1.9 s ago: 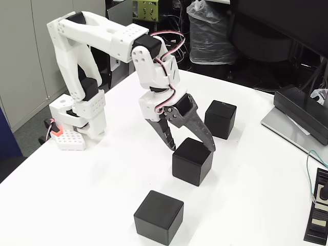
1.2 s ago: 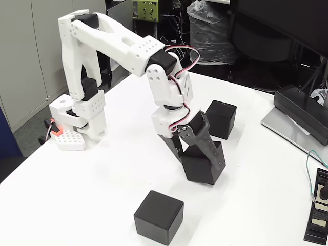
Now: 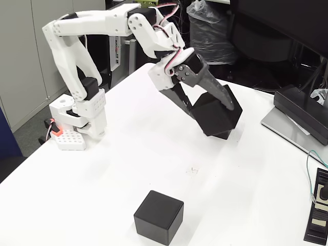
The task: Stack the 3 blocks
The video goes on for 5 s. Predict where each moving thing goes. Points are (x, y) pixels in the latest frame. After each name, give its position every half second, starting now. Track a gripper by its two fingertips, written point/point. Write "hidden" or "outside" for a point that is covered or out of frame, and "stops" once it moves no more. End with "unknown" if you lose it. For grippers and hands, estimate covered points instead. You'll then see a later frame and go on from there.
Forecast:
black cube: (216, 111) (215, 104) (214, 96) (214, 91) (218, 95) (221, 96) (223, 98) stops
robot gripper: (196, 119)/(232, 109) (196, 111)/(232, 103) (197, 103)/(231, 96) (198, 97)/(232, 91) (203, 100)/(236, 94) (206, 101)/(239, 95) (207, 102)/(242, 96) (202, 98)/(239, 90) (191, 102)/(231, 94) (155, 151)/(204, 152) (141, 189)/(189, 199)

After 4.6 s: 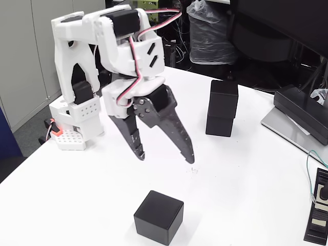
black cube: (159, 217) (159, 217) (157, 217) (153, 216) (157, 209) (183, 168) (214, 101) (219, 65) (218, 65) (220, 71) (221, 72)
robot gripper: (142, 159)/(192, 163) (141, 197)/(188, 208) (139, 207)/(183, 222) (139, 208)/(180, 223) (142, 201)/(184, 215) (163, 159)/(210, 170) (192, 97)/(239, 95) (199, 66)/(239, 57) (200, 66)/(236, 60) (202, 69)/(240, 65) (203, 70)/(242, 66)

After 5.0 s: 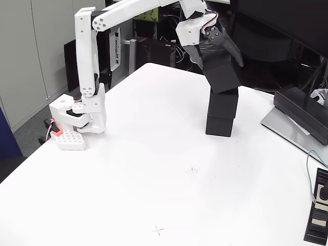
black cube: (221, 72) (221, 72) (221, 72) (220, 67) (219, 66) (219, 69) (220, 72) (220, 73) (223, 76) stops
robot gripper: (203, 70)/(242, 66) (203, 70)/(242, 66) (203, 70)/(242, 66) (202, 67)/(239, 62) (201, 66)/(238, 61) (201, 69)/(239, 64) (201, 71)/(239, 66) (201, 72)/(240, 67) (203, 73)/(243, 64) (200, 64)/(232, 54) (192, 47)/(210, 40)

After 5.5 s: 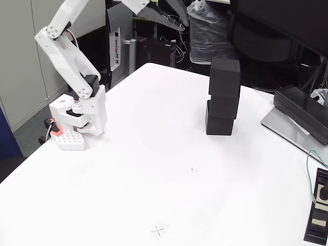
robot gripper: (183, 30)/(188, 26) (163, 33)/(165, 30) (166, 67)/(168, 64) (172, 107)/(174, 103) (175, 124)/(177, 120) (180, 119)/(181, 115) (180, 119)/(181, 115) (175, 125)/(176, 121) stops

